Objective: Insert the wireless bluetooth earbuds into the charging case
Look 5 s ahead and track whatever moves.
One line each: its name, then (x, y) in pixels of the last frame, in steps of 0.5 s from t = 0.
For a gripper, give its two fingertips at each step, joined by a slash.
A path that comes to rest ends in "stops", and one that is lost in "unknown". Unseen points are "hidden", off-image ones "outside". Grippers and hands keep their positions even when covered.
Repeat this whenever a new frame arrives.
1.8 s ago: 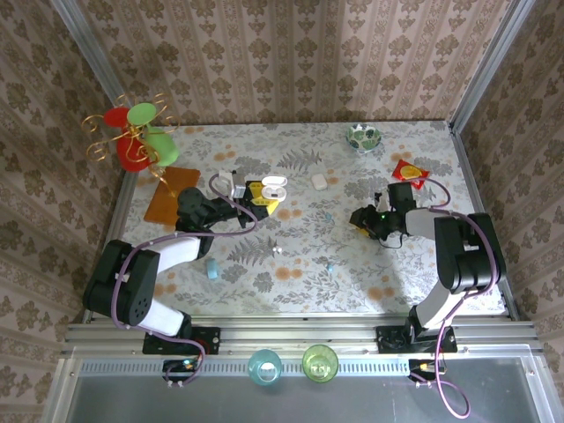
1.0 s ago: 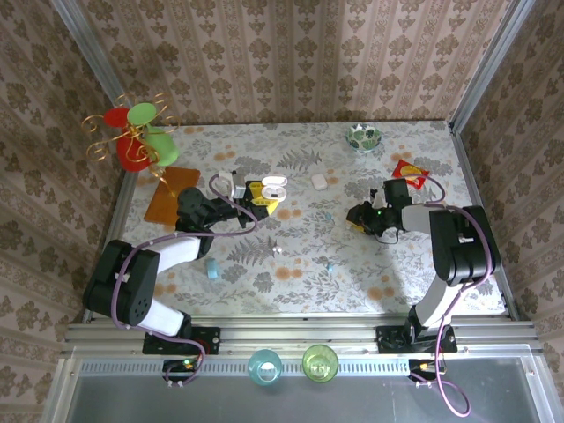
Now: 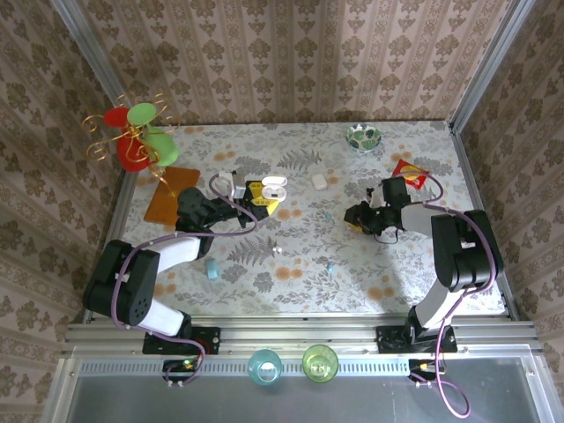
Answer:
white earbud: (348, 224) (348, 224) hidden hidden hidden hidden hidden hidden (330, 218) (308, 211) hidden
robot's left gripper: (275, 190)/(277, 200) (275, 190)/(277, 200) (275, 190)/(277, 200) (275, 191)/(277, 200) (275, 191)/(277, 200) (275, 191)/(277, 200) (275, 190)/(277, 200) (275, 190)/(277, 200) (278, 191)/(281, 200) (280, 190)/(284, 199) (284, 191)/(288, 201)
robot's right gripper: (344, 219)/(350, 223) (344, 211)/(352, 215) (344, 217)/(351, 221) (342, 223)/(347, 226) (339, 225)/(344, 228) (337, 228)/(341, 230) (339, 226)/(342, 227) (355, 218)/(358, 219) (347, 212)/(350, 212) (306, 195)/(309, 195) (285, 186)/(287, 186)

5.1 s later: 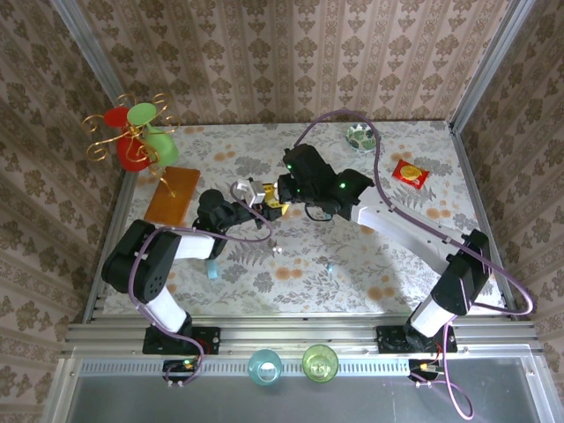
white charging case: (285, 189) (284, 191) (283, 191) (278, 189) (273, 188) (274, 194) (275, 194) (275, 197) (276, 199) stops
robot's left gripper: (284, 191)/(288, 200) (283, 189)/(288, 199) (283, 188)/(287, 198) (280, 187)/(285, 196) (272, 188)/(277, 198) (274, 192)/(278, 203) (273, 190)/(278, 201) (277, 196)/(280, 206) (277, 196)/(280, 206) (280, 201)/(281, 211) (280, 200)/(282, 210)
robot's right gripper: (283, 185)/(285, 185) (280, 188)/(282, 188) (275, 190)/(284, 189) (282, 191)/(296, 188) (301, 206)/(315, 204) (277, 197)/(283, 195) (270, 199)/(280, 196) (286, 203)/(303, 191) (287, 201)/(304, 187) (287, 198)/(304, 181) (281, 210)/(294, 188)

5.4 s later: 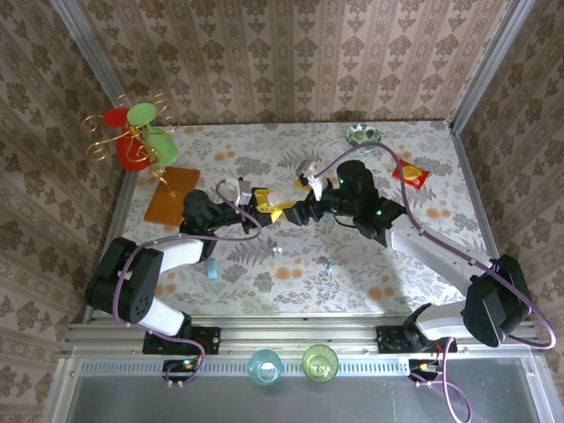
white charging case: (278, 198) (277, 200) (279, 197) (273, 183) (276, 189) (278, 195) (281, 201) (279, 198) (279, 196) (279, 193) (277, 186)
white earbud: hidden (280, 202) (282, 202) (278, 187) hidden hidden hidden hidden hidden (283, 197) hidden
robot's left gripper: (280, 199)/(281, 208) (279, 198)/(281, 208) (280, 200)/(281, 209) (272, 184)/(277, 193) (274, 184)/(280, 194) (275, 187)/(280, 197) (282, 200)/(284, 210) (282, 198)/(284, 208) (283, 202)/(285, 212) (281, 193)/(284, 202) (275, 183)/(280, 191)
robot's right gripper: (282, 204)/(296, 184) (284, 194)/(298, 175) (285, 187)/(301, 170) (287, 183)/(304, 171) (278, 189)/(287, 188) (281, 198)/(298, 191) (285, 209)/(299, 189) (287, 201)/(299, 184) (290, 189)/(304, 175) (289, 188)/(306, 172) (291, 180)/(304, 177)

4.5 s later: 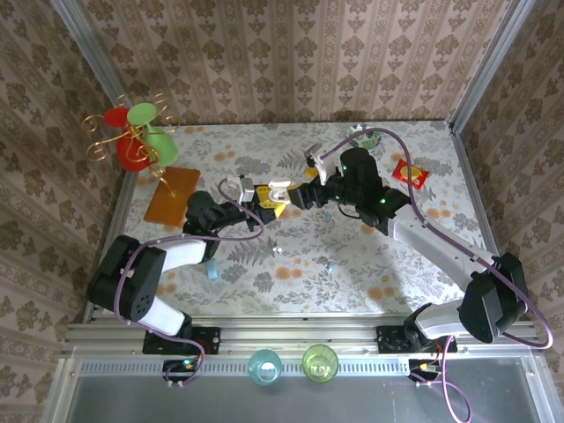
white charging case: (279, 193) (277, 186) (275, 181) (276, 181) hidden (271, 183) (265, 182) (254, 178) (246, 175) stops
white earbud: (283, 197) hidden hidden hidden hidden hidden (270, 186) (259, 182) (251, 179) stops
robot's left gripper: (281, 193)/(284, 203) (275, 183)/(280, 191) (275, 184)/(280, 193) (275, 185)/(281, 194) (275, 186)/(281, 194) (270, 184)/(276, 192) (264, 184)/(270, 192) (251, 180)/(258, 188) (245, 178)/(252, 185) stops
robot's right gripper: (289, 188)/(306, 172) (291, 180)/(305, 177) (274, 183)/(285, 182) (272, 183)/(279, 182) (270, 184)/(278, 183) (278, 185)/(290, 183) (305, 202)/(319, 202) (278, 238)/(289, 238) (266, 254)/(276, 256) (272, 246)/(283, 248) (268, 239)/(279, 240)

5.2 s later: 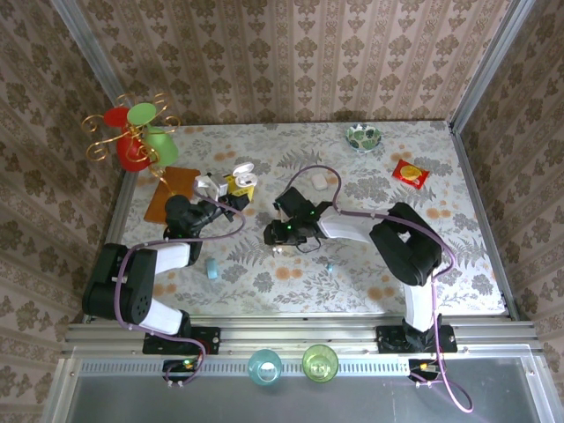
white charging case: (245, 175) (244, 174) (243, 174) (241, 173) (234, 170) stops
white earbud: (250, 179) (249, 178) (248, 179) (246, 177) (240, 174) stops
robot's left gripper: (244, 178)/(251, 185) (243, 178)/(250, 185) (244, 178)/(250, 185) (241, 177)/(248, 184) (234, 173)/(241, 180) stops
robot's right gripper: (267, 240)/(278, 240) (261, 258)/(273, 257) (270, 248)/(281, 249) (270, 237)/(282, 236) (271, 241)/(283, 238) (268, 244)/(277, 240) (273, 246)/(279, 242) (286, 246)/(291, 243) (311, 253)/(318, 249) (306, 243)/(315, 237) (310, 249)/(317, 245)

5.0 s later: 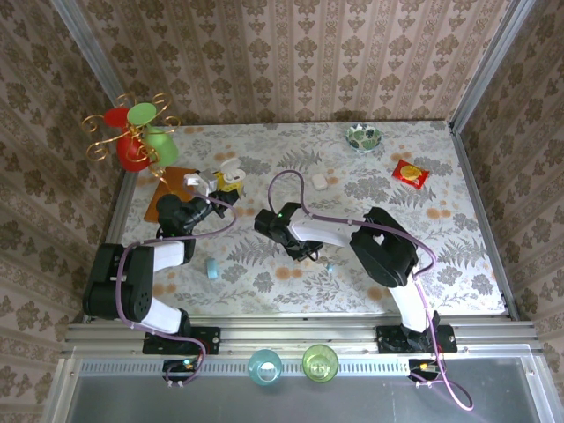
white charging case: (233, 171) (238, 173) (243, 175) (258, 184) (266, 192) stops
white earbud: (239, 175) (243, 178) (248, 180) (263, 189) (271, 196) (273, 197) (273, 197) (273, 196) (273, 196) (274, 197) hidden
robot's left gripper: (232, 175)/(239, 181) (232, 174)/(239, 181) (235, 176)/(242, 183) (259, 186)/(263, 195) (269, 193)/(271, 203) (270, 194)/(271, 204) (270, 193)/(272, 203) (270, 192)/(272, 202) (270, 192)/(272, 202) (270, 193)/(272, 204) (268, 188)/(271, 198)
robot's right gripper: (311, 249)/(317, 245) (311, 252)/(316, 248) (310, 247)/(314, 245) (285, 201)/(289, 201) (272, 192)/(275, 192) (273, 192)/(276, 192) (276, 191)/(278, 190) (274, 191)/(280, 191) (277, 187)/(287, 186) (275, 174)/(288, 173) (279, 186)/(292, 188)

